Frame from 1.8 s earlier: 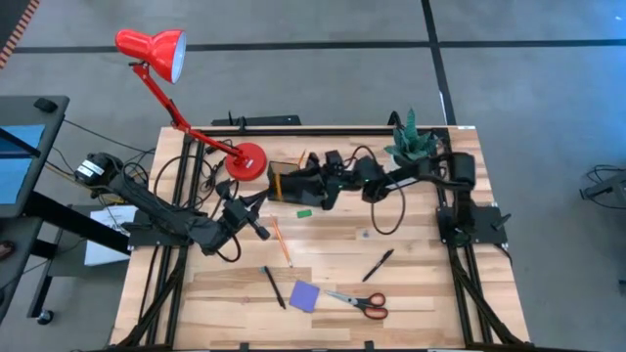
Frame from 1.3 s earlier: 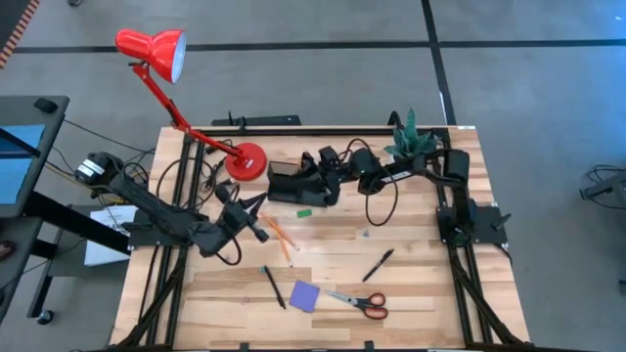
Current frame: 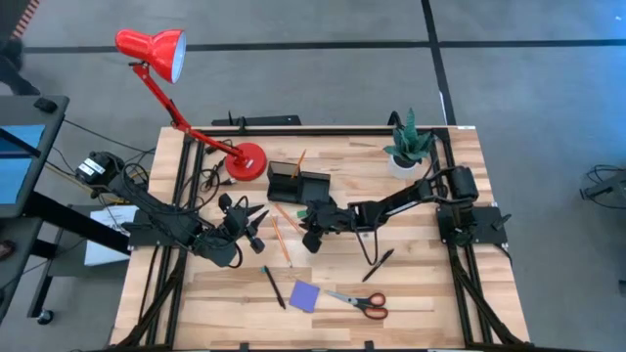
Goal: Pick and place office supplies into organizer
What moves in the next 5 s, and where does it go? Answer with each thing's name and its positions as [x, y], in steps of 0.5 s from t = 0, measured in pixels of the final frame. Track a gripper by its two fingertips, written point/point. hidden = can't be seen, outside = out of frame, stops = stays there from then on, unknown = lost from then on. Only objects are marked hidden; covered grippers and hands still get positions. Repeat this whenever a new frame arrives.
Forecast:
robot's right gripper: [299, 227]/[301, 223] [291, 235]/[293, 231] [283, 231]/[284, 226] [289, 220]/[291, 217] [289, 224]/[291, 221] [284, 228]/[285, 224] [281, 233]/[283, 222] [274, 233]/[279, 222] [274, 240]/[278, 230] [274, 238]/[279, 228] [269, 244]/[273, 234]

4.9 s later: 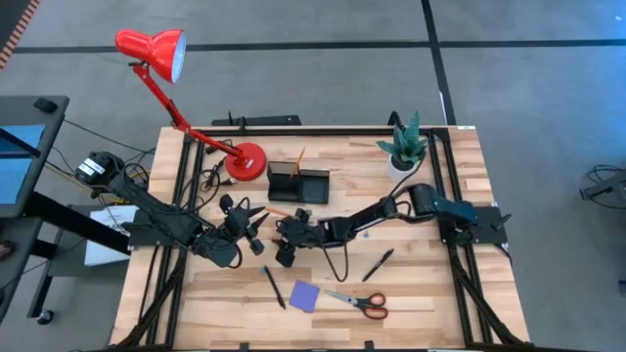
orange pencil: [283, 242] [281, 242] [280, 242] [280, 242] [286, 236] [290, 205] [282, 172] [275, 158] [271, 155] [272, 162] [273, 169]
robot's left gripper: [266, 208]/[270, 213] [266, 208]/[269, 213] [266, 208]/[269, 213] [266, 209]/[269, 213] [256, 190]/[261, 194] [234, 167]/[240, 171] [218, 154]/[223, 157] [219, 154]/[224, 158] [220, 156]/[226, 160] [223, 160]/[229, 164] [226, 162]/[231, 166]
robot's right gripper: [273, 241]/[277, 232] [271, 244]/[274, 236] [278, 245]/[279, 243] [275, 243]/[275, 243] [284, 235]/[284, 235] [286, 203]/[286, 203] [276, 168]/[276, 168] [277, 147]/[277, 147] [266, 148]/[266, 148] [265, 150]/[265, 150] [264, 155]/[265, 154]

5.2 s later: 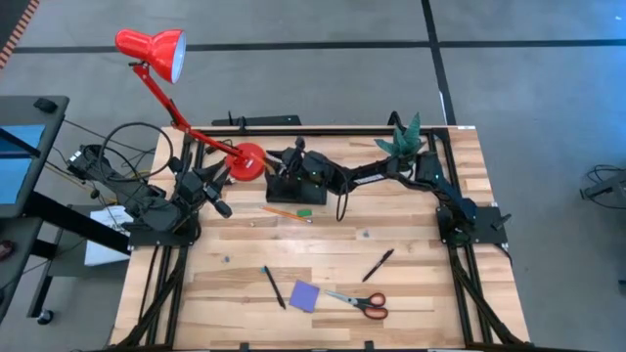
orange pencil: [288, 215] [288, 215] [288, 215] [288, 215] [288, 215] [288, 215] [288, 215] [291, 227] [289, 236] [282, 238] [291, 242]
robot's left gripper: [226, 162]/[231, 166] [226, 163]/[231, 167] [229, 166]/[234, 171] [246, 193]/[249, 199] [256, 209]/[259, 214] stops
robot's right gripper: [262, 160]/[265, 155] [257, 168]/[261, 159] [252, 179]/[255, 169] [304, 235]/[305, 224] [305, 231]/[307, 221] [304, 225]/[307, 213] [304, 224]/[307, 214] [306, 238]/[309, 230] [304, 255]/[306, 248] [294, 251]/[297, 237] [278, 236]/[283, 224]

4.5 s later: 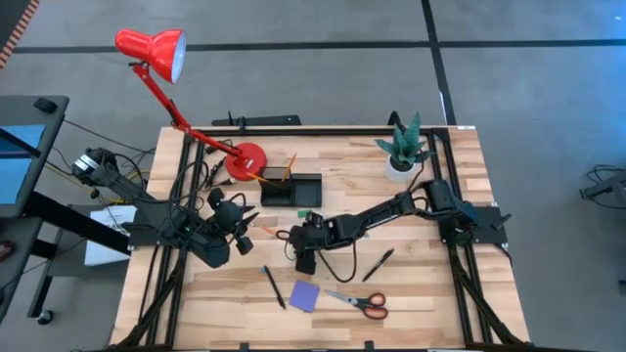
orange pencil: [282, 238] [291, 242] [281, 256] [275, 268] [278, 274] [281, 280] [282, 282] [282, 282] [282, 282] [282, 282] [278, 275]
black pen: [275, 287] [275, 287] [275, 287] [274, 288] [272, 293] [270, 298] stops
teal push pin: [262, 270] [262, 270] [262, 270] [258, 272] [239, 285] [220, 298] stops
robot's right gripper: [294, 251]/[297, 237] [278, 236]/[283, 224] [268, 239]/[272, 227] [267, 268]/[269, 254] [269, 269]/[272, 255] [266, 267]/[269, 253] [272, 292]/[270, 277] [275, 286]/[274, 271] [275, 290]/[275, 275] [276, 282]/[275, 275] [269, 271]/[269, 270]

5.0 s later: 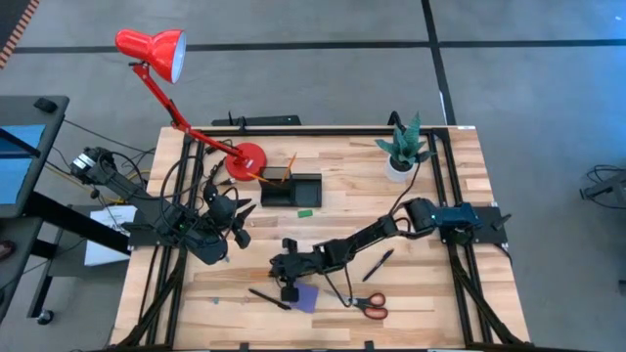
orange pencil: [278, 275] [274, 264] [274, 264] [278, 262] [286, 257] [291, 256] stops
robot's left gripper: [252, 200]/[256, 205] [237, 179]/[239, 182] [241, 188]/[243, 192] [257, 219]/[261, 228] [268, 236]/[272, 246] [276, 238]/[280, 247] [276, 235]/[280, 245] stops
robot's right gripper: [269, 271]/[269, 270] [261, 259]/[261, 259] [265, 273]/[265, 270] [275, 279]/[274, 266] [298, 271]/[298, 261] [317, 256]/[318, 248] [332, 248]/[334, 240] [339, 255]/[339, 247] [324, 269]/[324, 262] [314, 267]/[314, 259] [315, 268]/[315, 253]

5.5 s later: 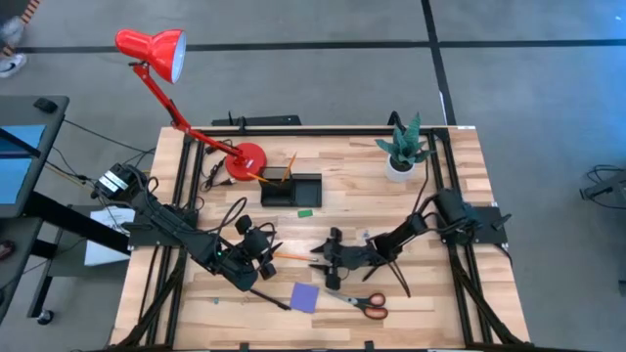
orange pencil: [292, 256] [292, 256] [292, 263] [289, 255] [286, 234] [283, 214] [281, 199] [278, 187] [273, 188] [270, 186] [261, 190]
robot's left gripper: [277, 233]/[282, 242] [277, 233]/[282, 242] [277, 231]/[282, 241] [275, 220]/[282, 229] [265, 206]/[272, 215] [256, 198]/[263, 208] [252, 188]/[263, 199] [257, 179]/[269, 190] [257, 175]/[269, 186] stops
robot's right gripper: [310, 265]/[312, 253] [312, 268]/[312, 260] [312, 266]/[312, 265] [307, 264]/[307, 263] [301, 246]/[301, 246] [300, 224]/[300, 224] [305, 204]/[305, 204] [298, 202]/[298, 201] [293, 204]/[293, 204] [291, 200]/[291, 200] [283, 202]/[283, 202]

